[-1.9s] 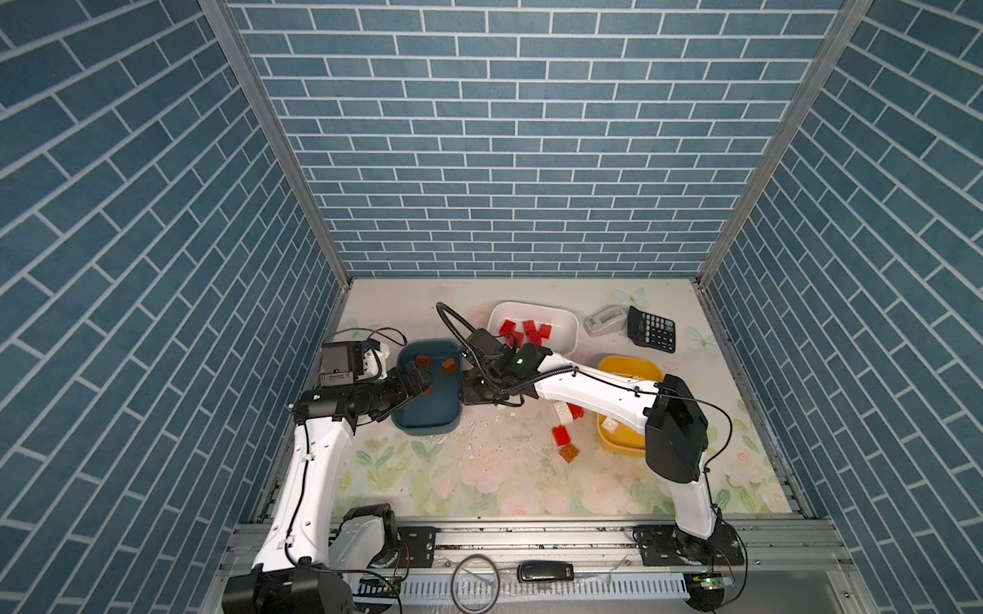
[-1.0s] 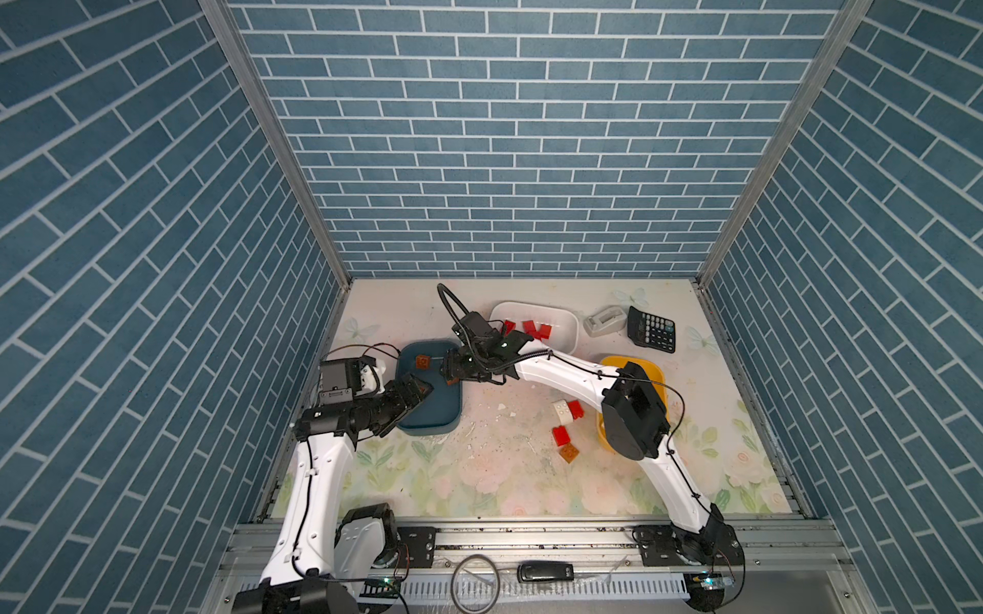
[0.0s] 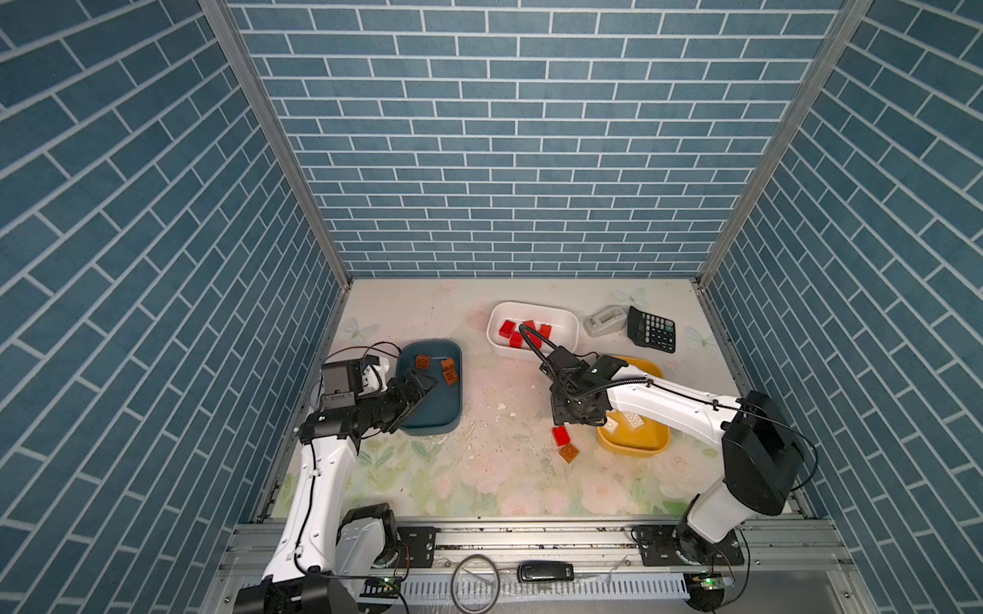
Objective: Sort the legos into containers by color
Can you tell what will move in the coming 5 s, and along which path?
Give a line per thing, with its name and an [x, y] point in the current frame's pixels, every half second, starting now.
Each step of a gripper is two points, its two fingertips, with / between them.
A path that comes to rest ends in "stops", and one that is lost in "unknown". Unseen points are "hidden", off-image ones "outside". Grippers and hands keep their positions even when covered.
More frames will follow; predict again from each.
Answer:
robot's left gripper: [416, 405]/[437, 381] [417, 409]/[438, 385] [418, 411]/[438, 386] [418, 411]/[438, 387] [419, 411]/[439, 386] [434, 407]/[455, 384] [443, 393]/[464, 372] stops
robot's right gripper: [557, 416]/[580, 414] [551, 418]/[573, 415] [544, 415]/[564, 411] [544, 413]/[560, 409] [557, 405]/[569, 403] [634, 401]/[648, 402] [639, 402]/[660, 404] [602, 389]/[625, 389] [566, 401]/[589, 397] [563, 409]/[582, 405] [560, 410]/[572, 408]

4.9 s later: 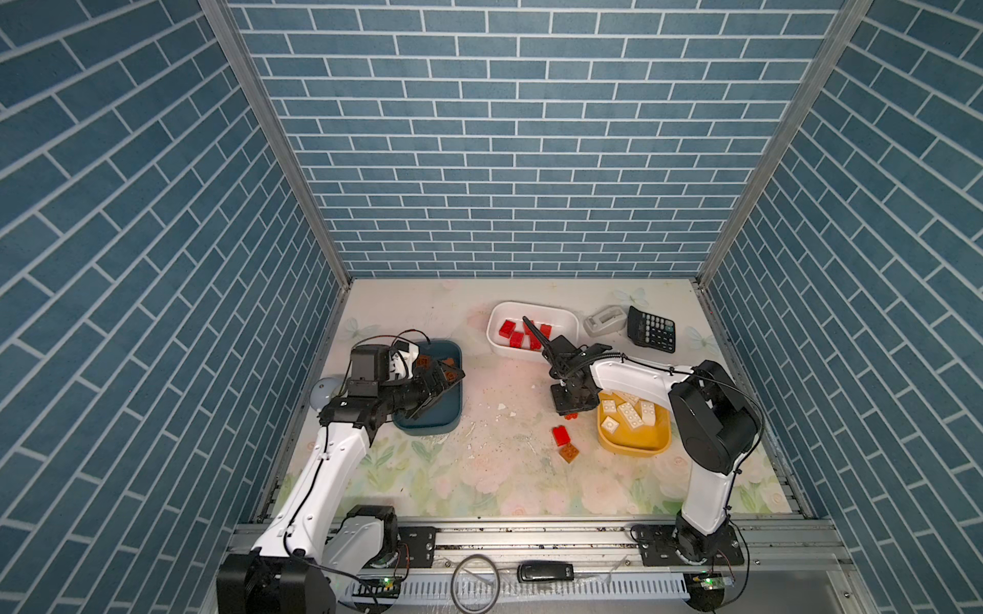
red lego brick: [570, 410] [564, 396] [563, 352] [558, 341] hidden [556, 342] stops
robot's left gripper: [443, 395]/[463, 374] [442, 393]/[464, 373] [442, 391]/[464, 371] [443, 392]/[464, 371] [443, 391]/[465, 371] [444, 393]/[466, 372] [444, 394]/[465, 374] [441, 398]/[464, 378] [417, 407]/[444, 385] [406, 416]/[435, 393] [410, 414]/[438, 391]
robot's right gripper: [560, 411]/[575, 408] [557, 394]/[569, 393] [554, 337]/[566, 337] [547, 333]/[563, 332] [548, 359]/[569, 357] [551, 429]/[574, 424] [553, 442]/[570, 437] [548, 434]/[560, 431] [465, 397]/[477, 396] [427, 383]/[438, 383] [447, 393]/[458, 392]

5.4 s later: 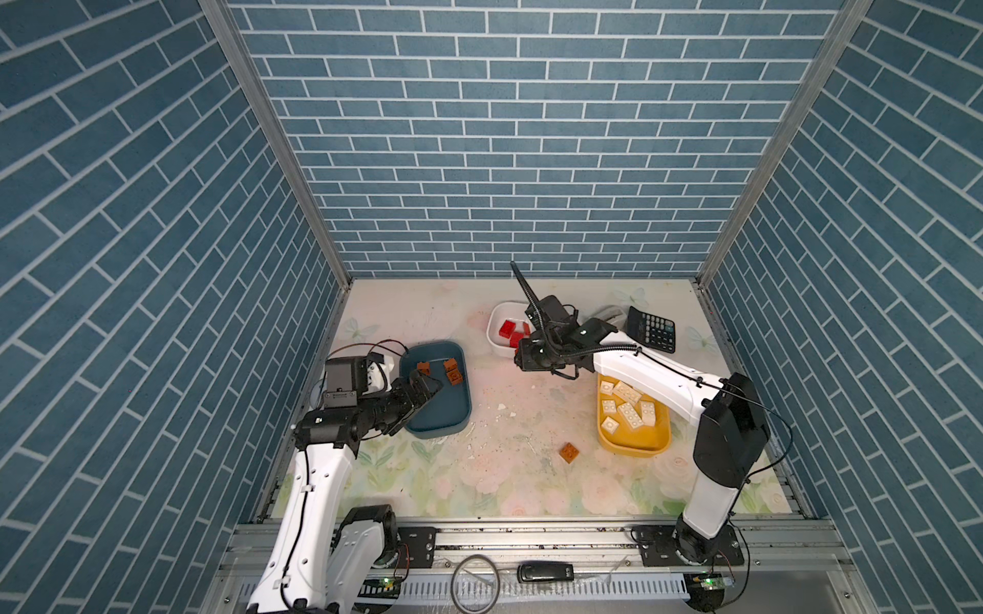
square brown lego brick: [568, 453] [568, 453] [568, 453] [568, 453] hidden hidden hidden hidden hidden hidden [444, 411]
robot's left gripper: [417, 408]/[442, 384] [419, 406]/[443, 382] [420, 405]/[444, 381] [423, 404]/[445, 380] [424, 408]/[446, 384] [424, 408]/[447, 385] [422, 410]/[445, 387] [414, 413]/[439, 389] [414, 414]/[440, 391] [404, 408]/[433, 387] [371, 369]/[410, 361]
robot's right gripper: [515, 361]/[527, 360] [548, 337]/[559, 337] [546, 332]/[569, 331] [554, 415]/[578, 408] [558, 445]/[579, 436] [561, 457]/[576, 449] [547, 438]/[558, 433] [464, 382]/[474, 379] [432, 381]/[443, 379] [475, 369]/[495, 366] [602, 363]/[634, 362]

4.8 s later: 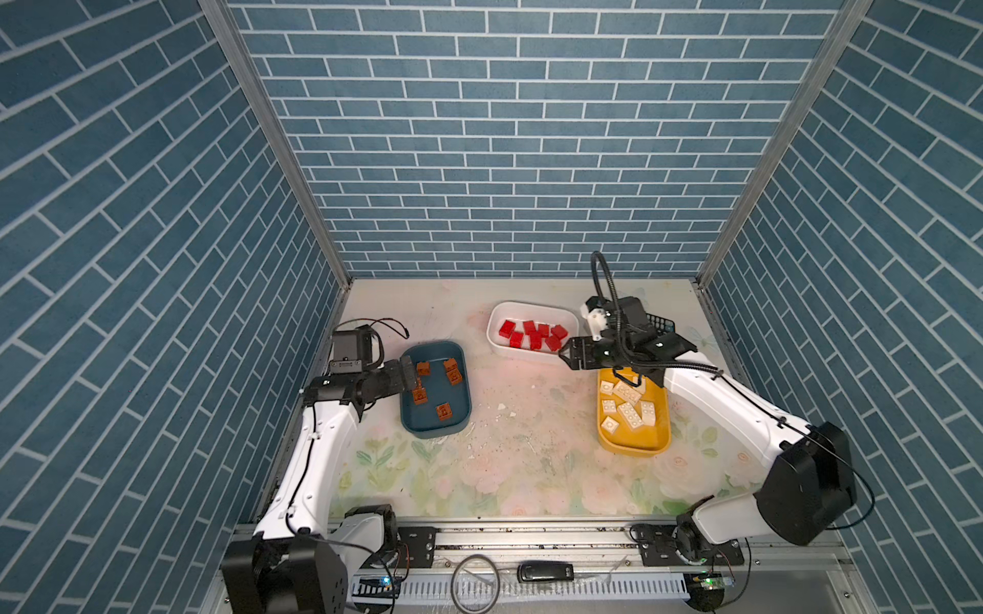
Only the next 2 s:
robot's left gripper: [376, 383]/[414, 371] [368, 359]/[407, 355] [374, 351]/[413, 353] [384, 354]/[421, 355] [383, 351]/[419, 351]
robot's right gripper: [559, 354]/[585, 352] [642, 363]/[678, 366] [653, 359]/[691, 363] stops

